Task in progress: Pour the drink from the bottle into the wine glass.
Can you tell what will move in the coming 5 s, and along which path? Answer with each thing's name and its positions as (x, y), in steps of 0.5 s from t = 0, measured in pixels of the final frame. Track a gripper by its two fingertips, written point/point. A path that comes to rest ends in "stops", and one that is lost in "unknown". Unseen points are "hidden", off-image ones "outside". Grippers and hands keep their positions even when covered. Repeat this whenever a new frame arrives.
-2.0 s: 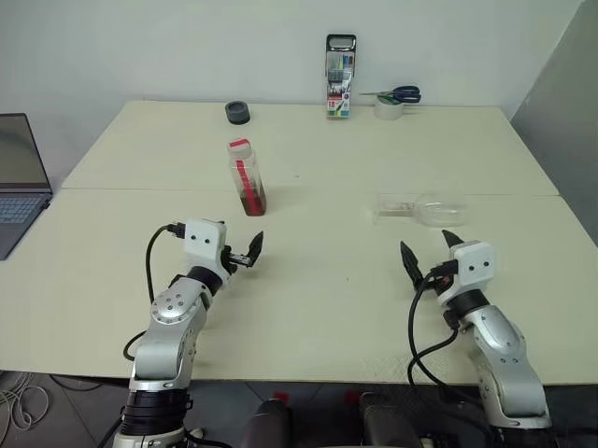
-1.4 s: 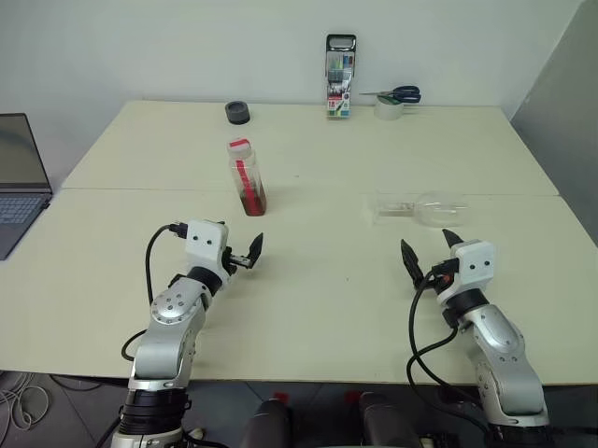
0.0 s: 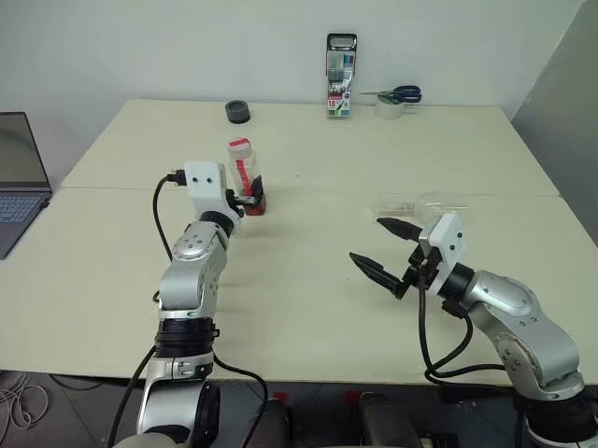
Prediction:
clear drink bottle with red stripe: (248, 180) (248, 180) (248, 180) (248, 180) (249, 179) (297, 202) (350, 230) (349, 231) (349, 227) (345, 231) (343, 230)
translucent bottle cap with red stripe: (239, 147) (239, 147) (239, 147) (239, 147) (242, 147) (293, 170) (355, 196) (354, 199) (352, 194) stops
left gripper: (260, 175)/(219, 171) (261, 166)/(222, 162) (265, 160)/(227, 157) (269, 156)/(229, 154) (259, 158)/(235, 156) (316, 187)/(294, 176) (374, 231)/(367, 211) (373, 231)/(366, 212) (371, 228)/(364, 208) stops
right gripper: (349, 252)/(376, 219) (347, 244)/(374, 211) (346, 241)/(373, 209) (346, 240)/(374, 208) (346, 240)/(374, 207) (363, 210)/(398, 177) (331, 201)/(364, 169) (332, 208)/(365, 179) (334, 202)/(359, 182) (346, 211)/(370, 175) (343, 204)/(375, 173)

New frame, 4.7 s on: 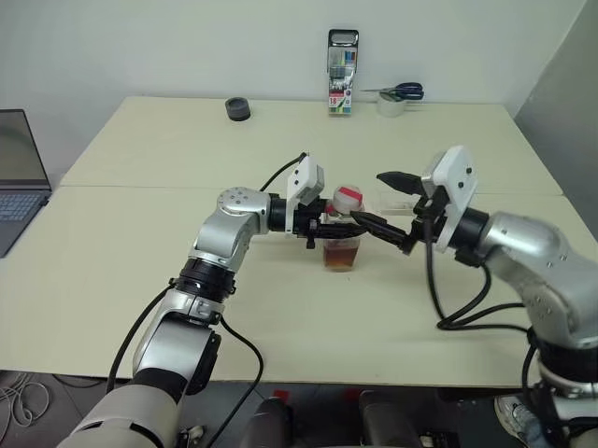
right gripper: (349, 213)/(376, 175) (339, 198)/(374, 171) (330, 188)/(369, 170) (329, 195)/(348, 179) (335, 191)/(354, 163) (341, 186)/(378, 156) (327, 195)/(368, 173) (321, 194)/(363, 174) (321, 195)/(364, 176) (321, 193)/(360, 174) (319, 194)/(349, 174)

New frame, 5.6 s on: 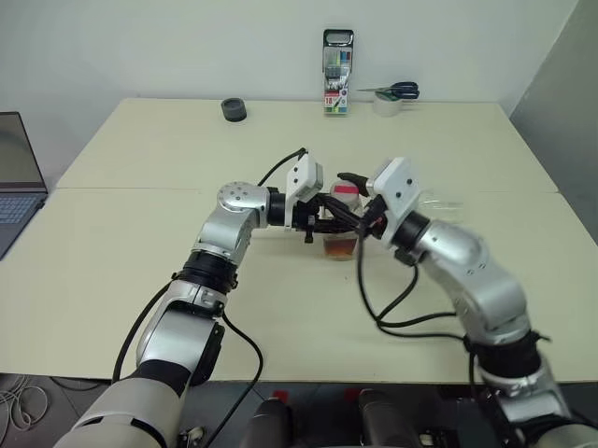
right gripper: (318, 194)/(336, 175) (320, 195)/(345, 165) (319, 195)/(351, 167) (321, 191)/(349, 172) (319, 193)/(340, 175) (318, 194)/(338, 167) (323, 187)/(354, 158) (320, 189)/(357, 166) (320, 190)/(356, 170) (319, 187)/(352, 171) (318, 192)/(339, 174)

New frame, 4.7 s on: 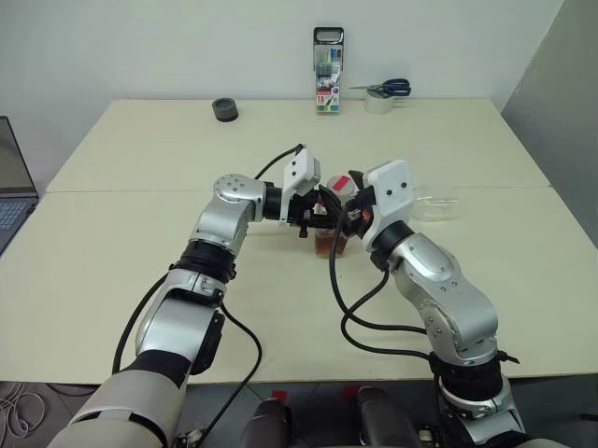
right gripper: (319, 185)/(349, 171) (318, 196)/(333, 175) (311, 215)/(327, 176) (317, 204)/(341, 166) (323, 201)/(350, 165) (331, 200)/(359, 167) (337, 200)/(365, 167) (339, 201)/(367, 169) (341, 203)/(369, 171) (344, 210)/(371, 175) (349, 214)/(374, 178)

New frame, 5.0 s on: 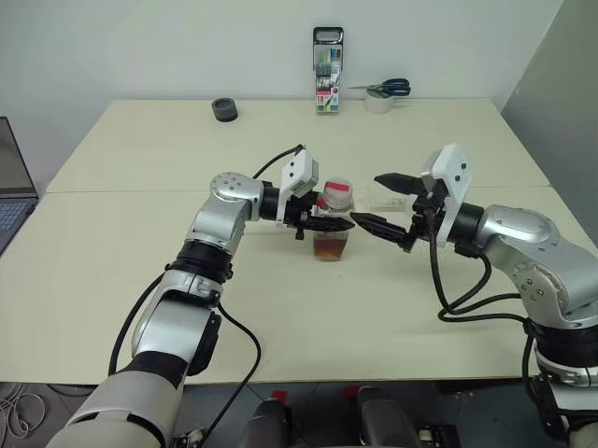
clear drink bottle with red stripe: (333, 222) (333, 222) (334, 222) (334, 221) (333, 220) (333, 220) (333, 221) (334, 221) (335, 220) (323, 216) (309, 210)
translucent bottle cap with red stripe: (337, 191) (338, 191) (339, 191) (339, 190) (337, 189) (337, 189) (337, 190) (338, 190) (340, 189) (370, 213) (406, 243)
left gripper: (355, 225)/(349, 205) (356, 225)/(349, 205) (357, 225)/(349, 205) (357, 224)/(349, 204) (355, 223)/(349, 203) (355, 223)/(349, 203) (355, 224)/(349, 204) (356, 224)/(349, 204) (358, 223)/(351, 203) (347, 217)/(338, 198) (332, 208)/(321, 191)
right gripper: (349, 214)/(374, 178) (339, 206)/(367, 171) (337, 200)/(366, 164) (335, 199)/(365, 163) (340, 198)/(369, 163) (343, 198)/(373, 163) (337, 204)/(365, 169) (320, 202)/(347, 168) (326, 196)/(342, 175) (358, 214)/(383, 192) (398, 234)/(432, 216)

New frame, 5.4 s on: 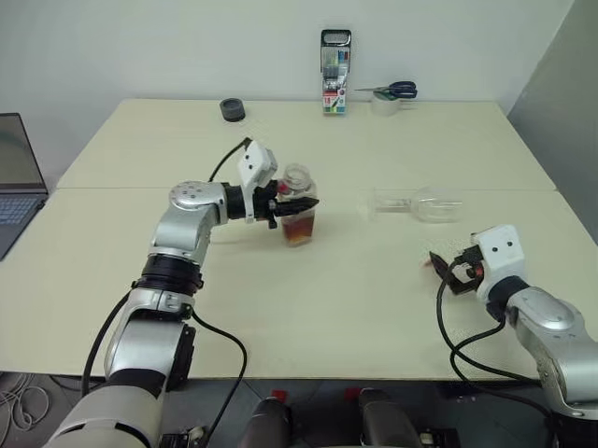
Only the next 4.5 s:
clear drink bottle with red stripe: (297, 205) (257, 190) (229, 180) (222, 179) (221, 180) (220, 180) (219, 180) (214, 181) stops
translucent bottle cap with red stripe: (435, 268) (407, 262) hidden hidden hidden (385, 252) (385, 252) (381, 252) stops
left gripper: (320, 201)/(307, 185) (277, 180)/(260, 168) (244, 164)/(221, 158) (243, 172)/(205, 161) (244, 206)/(208, 194) (245, 240)/(211, 227) (277, 260)/(254, 233) (297, 265)/(281, 230) stops
right gripper: (429, 251)/(472, 234) (365, 250)/(396, 222) (302, 237)/(327, 202) (295, 236)/(320, 202) (321, 247)/(350, 219) (348, 258)/(379, 236) (381, 222)/(406, 225) (394, 191)/(412, 214) (382, 183)/(394, 209) (385, 186)/(392, 201)

